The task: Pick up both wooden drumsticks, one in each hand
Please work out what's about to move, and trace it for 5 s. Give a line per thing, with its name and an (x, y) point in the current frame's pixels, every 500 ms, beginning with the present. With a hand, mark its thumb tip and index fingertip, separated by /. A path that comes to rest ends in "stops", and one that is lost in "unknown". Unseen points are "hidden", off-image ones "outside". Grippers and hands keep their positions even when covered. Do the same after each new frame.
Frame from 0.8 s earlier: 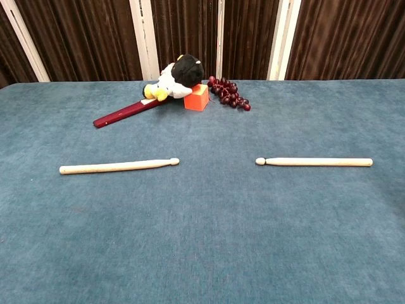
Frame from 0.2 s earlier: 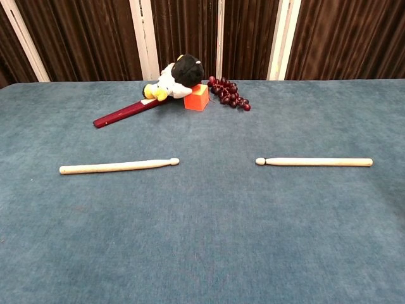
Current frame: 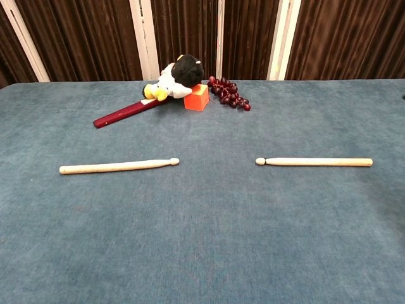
wooden drumstick: (315, 162) (315, 162) (315, 162) (315, 162) (315, 162) (315, 161) (316, 159) (316, 134) (319, 130) (322, 128) (325, 127)
left robot hand: outside outside outside outside outside outside outside outside outside (76, 156)/(91, 131) (95, 168)/(106, 150)
right robot hand: outside (358, 167)/(347, 137) (338, 165)/(333, 146) (332, 166)/(329, 153) (334, 167)/(332, 156) (336, 166)/(335, 157) (337, 166)/(338, 158) (338, 145)/(339, 135) (341, 141)/(342, 132) (344, 139)/(345, 130) (347, 138)/(348, 129)

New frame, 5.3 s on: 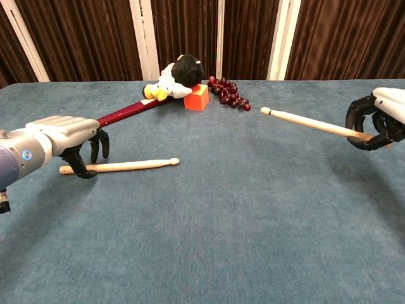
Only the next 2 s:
wooden drumstick: (119, 167) (118, 170) (118, 157) (146, 111) (189, 70)
wooden drumstick: (327, 127) (328, 128) (326, 127) (310, 107) (278, 71)
left robot hand: (96, 173)/(106, 157) (112, 178)/(118, 165) (119, 167)/(121, 153) (145, 121)/(146, 106) (186, 82)/(187, 66)
right robot hand: (348, 138)/(349, 129) (349, 139)/(350, 129) (348, 137)/(349, 128) (333, 118)/(335, 108) (302, 84)/(306, 73)

